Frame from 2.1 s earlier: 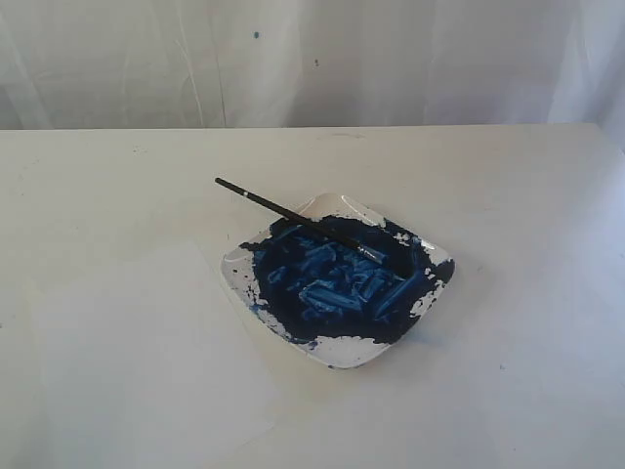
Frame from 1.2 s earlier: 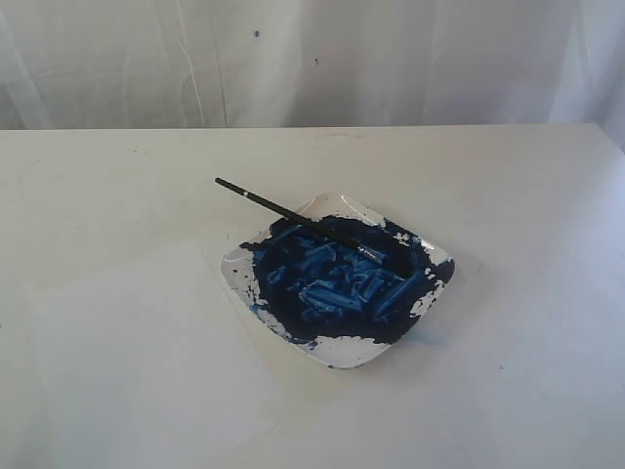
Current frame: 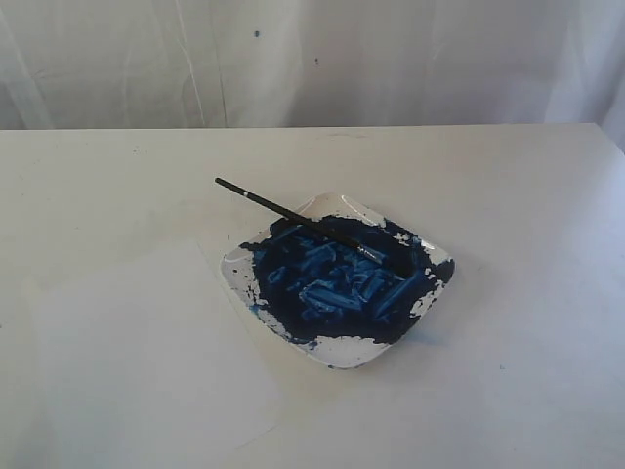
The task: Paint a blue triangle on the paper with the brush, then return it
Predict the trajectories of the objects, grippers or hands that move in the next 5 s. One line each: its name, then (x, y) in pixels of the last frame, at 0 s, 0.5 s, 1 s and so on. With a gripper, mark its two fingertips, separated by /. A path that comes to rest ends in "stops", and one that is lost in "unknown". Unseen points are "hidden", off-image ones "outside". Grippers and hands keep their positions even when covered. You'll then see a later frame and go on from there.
left gripper: outside outside outside (21, 248)/(35, 222) (9, 250)/(0, 225) (33, 275)/(1, 234) (47, 285)/(15, 244) (46, 289)/(23, 252) (54, 293)/(43, 260) (61, 296)/(57, 264) (58, 293)/(56, 262)

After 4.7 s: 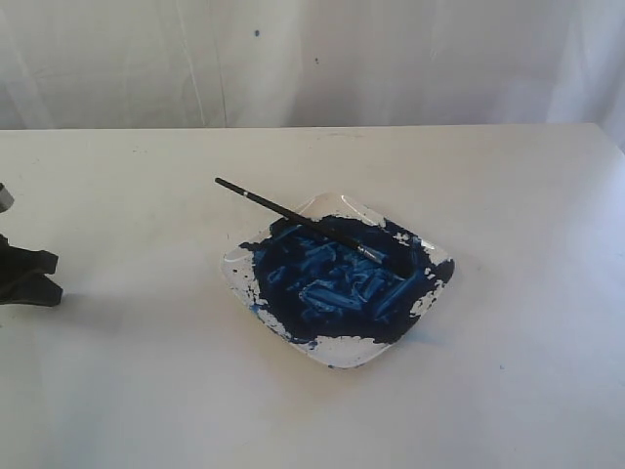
left gripper: (61, 296)/(57, 264) (56, 292)/(55, 261) (46, 286)/(51, 258) (18, 275)/(38, 253) (10, 272)/(34, 248) (37, 277)/(47, 243) (74, 287)/(62, 246) (73, 296)/(64, 255) stops
right gripper: outside outside outside outside outside outside (372, 198)/(405, 173) (354, 172)/(390, 146) (335, 171)/(370, 141) (298, 183)/(319, 153) (248, 197)/(259, 171)

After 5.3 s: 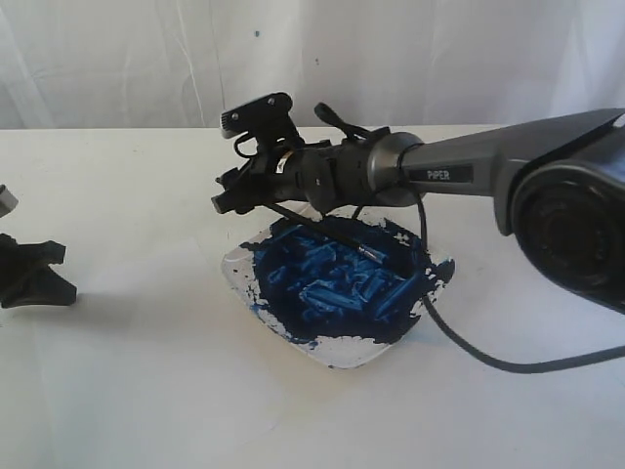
left gripper: (75, 295)/(64, 254) (75, 295)/(64, 254) (58, 280)/(61, 244) (29, 270)/(42, 241) (6, 265)/(23, 242) (35, 263)/(42, 245) (56, 286)/(52, 267) (61, 292)/(54, 272) (60, 297)/(52, 277) (58, 304)/(51, 282) (58, 305)/(51, 282)
right gripper: (215, 204)/(225, 180) (211, 219)/(222, 194) (212, 223)/(227, 197) (212, 225)/(230, 197) (213, 226)/(231, 197) (214, 226)/(231, 197) (214, 226)/(231, 197) (214, 226)/(232, 197) (217, 225)/(235, 196) (222, 225)/(244, 196) (226, 222)/(247, 194)

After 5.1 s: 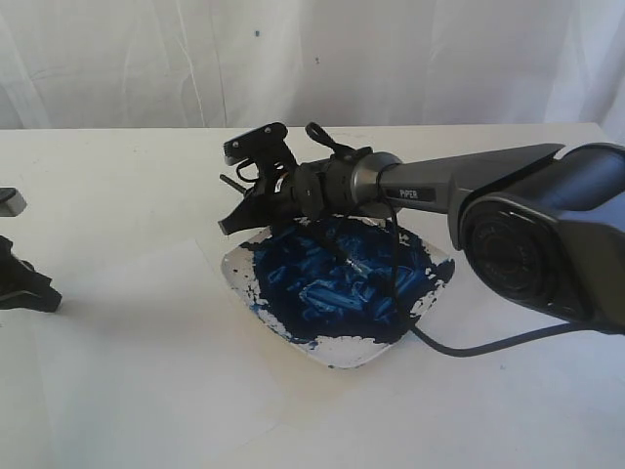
black paintbrush: (305, 233) (299, 239) (296, 229) (286, 192) (257, 154) (276, 146) (296, 137) (300, 140) (293, 149) (287, 158) (285, 156)
left gripper: (58, 305)/(51, 282) (58, 305)/(51, 282) (58, 305)/(51, 282) (59, 301)/(53, 278) (58, 296)/(53, 275) (58, 295)/(54, 273) stops
right gripper: (227, 221)/(247, 193) (229, 209)/(251, 184) (226, 194)/(249, 170) (219, 159)/(242, 133) (244, 101)/(257, 89) (268, 91)/(280, 80) (291, 82)/(304, 72) (295, 82)/(308, 74) (285, 89)/(298, 82) (275, 96)/(288, 91) (270, 92)/(283, 88)

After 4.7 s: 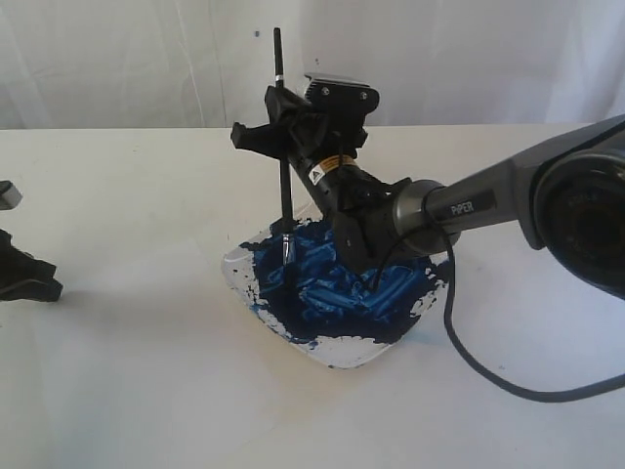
black paintbrush: (284, 162) (286, 152) (274, 142) (215, 158) (157, 181) (99, 204) (73, 221) (66, 235) (73, 232) (129, 201) (142, 189)
right gripper: (271, 99)/(284, 95) (269, 88)/(281, 84) (252, 77)/(265, 72) (189, 90)/(203, 83) (129, 110)/(143, 102) (70, 130)/(82, 120) (37, 148)/(49, 137) (20, 169)/(32, 158) (25, 168)/(37, 157) (92, 137)/(104, 127) (105, 125)/(116, 114)

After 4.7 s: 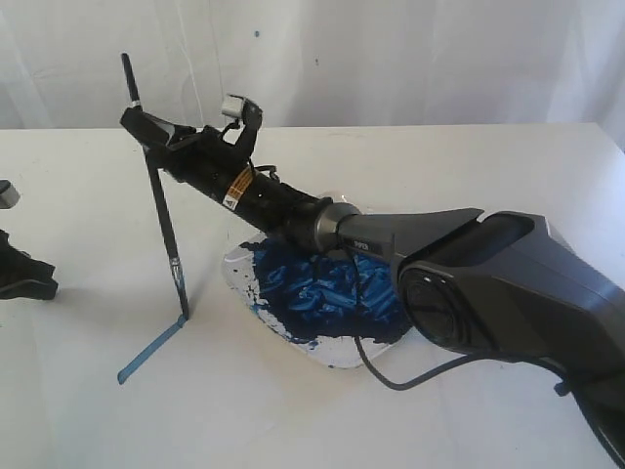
black paintbrush: (156, 186) (132, 191) (108, 196) (78, 235) (73, 266) (91, 250) (115, 223) (139, 195) (123, 246) (129, 252) (134, 257)
right gripper: (124, 122)/(136, 112) (92, 127)/(103, 115) (60, 131)/(71, 119) (13, 170)/(21, 157) (2, 188)/(3, 175) (11, 177)/(15, 163) (25, 158)/(35, 143) (39, 140)/(54, 123) (56, 177)/(66, 164) (72, 182)/(84, 170) (85, 186)/(98, 175)

